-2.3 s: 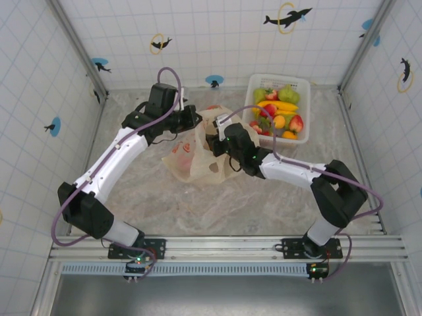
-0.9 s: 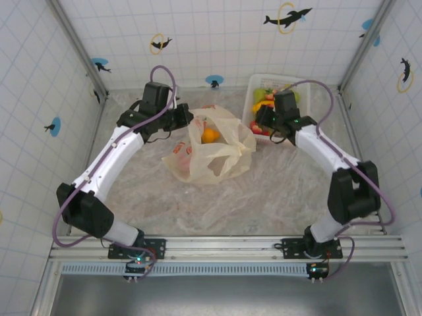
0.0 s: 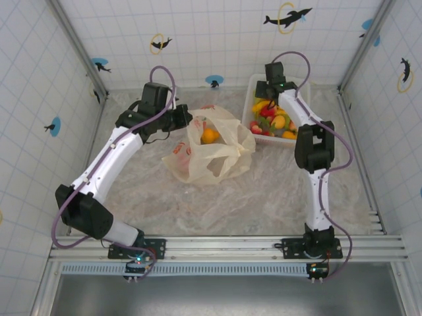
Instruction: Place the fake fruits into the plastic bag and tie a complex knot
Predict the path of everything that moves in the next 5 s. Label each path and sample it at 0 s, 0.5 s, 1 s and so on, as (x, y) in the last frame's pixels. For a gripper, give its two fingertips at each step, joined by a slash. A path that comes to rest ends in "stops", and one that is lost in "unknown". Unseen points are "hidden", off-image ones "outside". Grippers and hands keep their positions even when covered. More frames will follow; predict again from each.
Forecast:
red strawberry: hidden hidden hidden hidden hidden (235, 120) (209, 137) (204, 147) (213, 167) stops
robot's right gripper: (261, 89)/(278, 91) (261, 92)/(278, 91) (266, 95)/(276, 94) (273, 75)/(285, 75) (254, 96)/(266, 95) (228, 121)/(239, 118) (201, 135)/(211, 132) (196, 136)/(210, 132) (198, 133)/(213, 129) (219, 117)/(238, 112) (265, 115)/(285, 117)

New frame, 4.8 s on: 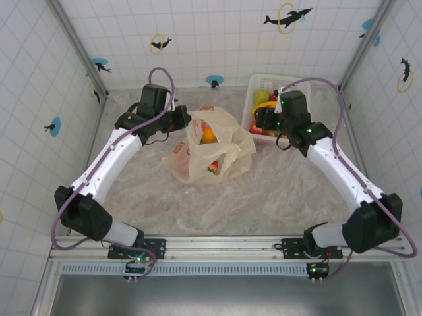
yellow fruit with leafy stem: hidden (278, 123) (278, 123) (276, 124) (274, 127) (274, 120) (265, 120) (255, 120) (234, 125) (209, 131) (203, 132)
robot's right gripper: (256, 112)/(276, 114) (272, 119)/(292, 121) (271, 120)/(287, 122) (272, 119)/(285, 124) (270, 123)/(281, 126) (275, 113)/(285, 116) (280, 100)/(290, 104) (255, 108)/(265, 111) (224, 114)/(236, 113) (211, 114)/(223, 112) (205, 112)/(217, 109)

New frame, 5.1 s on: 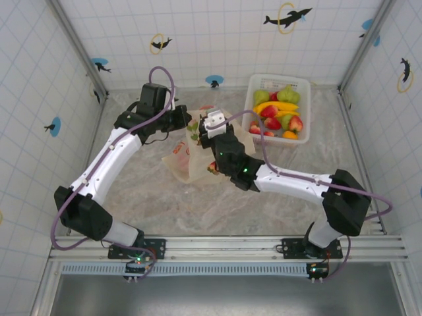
yellow fruit with leafy stem: (202, 132) (200, 147) (204, 141) (211, 148) (221, 159) stops
red apple: (269, 112) (269, 112) (269, 112) (269, 112) (269, 112) hidden (269, 112) (268, 113) (266, 112) (263, 111) (255, 111)
robot's right gripper: (203, 115)/(215, 111) (196, 133)/(208, 127) (200, 125)/(213, 120) (200, 125)/(217, 119) (204, 120)/(224, 113) (254, 104)/(276, 105) (268, 108)/(282, 115) (265, 104)/(278, 112) (267, 106)/(273, 112) (272, 106)/(278, 111) (253, 108)/(262, 108)

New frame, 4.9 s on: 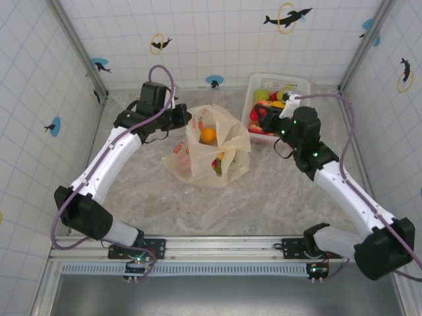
translucent plastic bag: (209, 147) (209, 147) (208, 147) (208, 147) (208, 147) (208, 147) (208, 148) (206, 148) (204, 146) (204, 141) (204, 137)
red strawberry: (217, 165) (217, 165) (217, 165) (217, 165) (217, 165) (217, 165) (216, 165) (213, 168) (204, 165) (197, 158) (190, 151)
yellow fruit with leafy stem: (220, 159) (221, 158) (221, 158) (222, 157) (222, 157) (222, 157) (222, 158) (220, 160) (213, 159) (207, 155) (202, 150)
red apple: (260, 110) (227, 118) (201, 125) hidden (210, 145) (210, 145) (211, 145) (211, 146) (209, 150) (206, 154) (204, 158)
robot's left gripper: (190, 117)/(191, 117) (190, 116)/(191, 116) (190, 116)/(190, 116) (190, 116)/(190, 116) (190, 116)/(190, 116) (190, 117)/(191, 117) (190, 117)/(190, 117) (190, 117)/(190, 117) (158, 103)/(170, 99) (150, 126)/(163, 127) (182, 160)/(192, 172)
robot's right gripper: (258, 106)/(267, 107) (210, 131)/(219, 126) (196, 125)/(207, 120) (197, 123)/(211, 117) (226, 117)/(241, 109) (215, 142)/(228, 137) (212, 135)/(220, 132) (216, 123)/(216, 123) (210, 92)/(210, 92) (210, 81)/(211, 81) (215, 80)/(215, 80)

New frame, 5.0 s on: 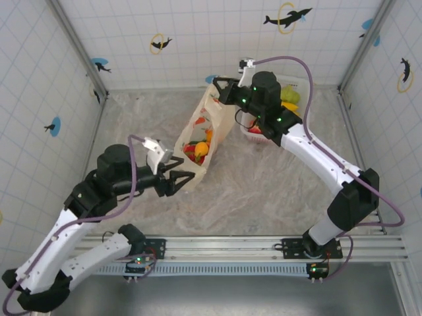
translucent plastic bag: (204, 136) (205, 135) (209, 131) (219, 155) (230, 150) (231, 145) (231, 145) (230, 138) (226, 124) (232, 121) (231, 142)
red strawberry: (190, 151) hidden hidden (217, 193) (220, 181) (224, 180) (224, 180) (219, 174) (207, 160) (212, 152) (209, 173)
yellow fruit with leafy stem: (201, 150) (204, 148) (207, 150) (229, 183) hidden hidden hidden hidden hidden hidden hidden
red apple: (204, 158) hidden (208, 159) (230, 194) (240, 177) (241, 176) (241, 176) (237, 170) (229, 157) (235, 152) (232, 174)
round orange: (212, 136) (213, 136) (216, 139) (251, 186) (250, 170) (249, 172) (249, 172) (248, 168) (248, 158) (253, 153) (249, 176)
robot's left gripper: (183, 161)/(193, 174) (197, 161)/(208, 176) (191, 146)/(192, 146) (169, 111)/(169, 112) (196, 120)/(197, 120) (204, 114)/(205, 115) (205, 113)/(205, 113) (204, 112)/(204, 113) (184, 91)/(184, 92) (180, 81)/(180, 81) (189, 97)/(189, 97)
robot's right gripper: (215, 80)/(216, 80) (218, 78)/(218, 78) (223, 79)/(223, 79) (246, 83)/(246, 83) (251, 111)/(256, 115) (262, 117)/(284, 99) (239, 119)/(249, 91) (239, 107)/(240, 103) (258, 76)/(259, 76) (288, 72)/(288, 72) (283, 88)/(286, 87)

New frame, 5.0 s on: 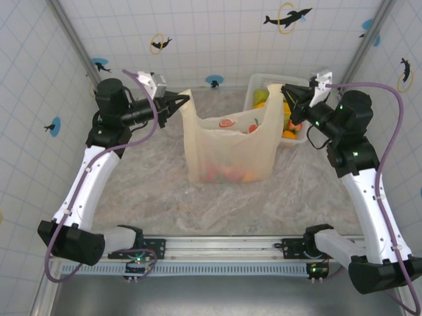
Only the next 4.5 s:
robot's left gripper: (189, 97)/(189, 97) (190, 98)/(190, 98) (191, 100)/(191, 100) (193, 103)/(194, 103) (178, 94)/(185, 110) (181, 111)/(189, 126) (198, 122)/(199, 124) (199, 124)/(199, 124) (199, 126)/(199, 126) (200, 128)/(200, 128)
robot's right gripper: (283, 88)/(286, 87) (249, 109)/(258, 96) (198, 131)/(209, 113) (185, 122)/(190, 111) (188, 116)/(188, 116) (190, 116)/(190, 116) (188, 114)/(189, 113) (187, 103)/(188, 101) (194, 102)/(202, 83) (185, 118)/(191, 99)

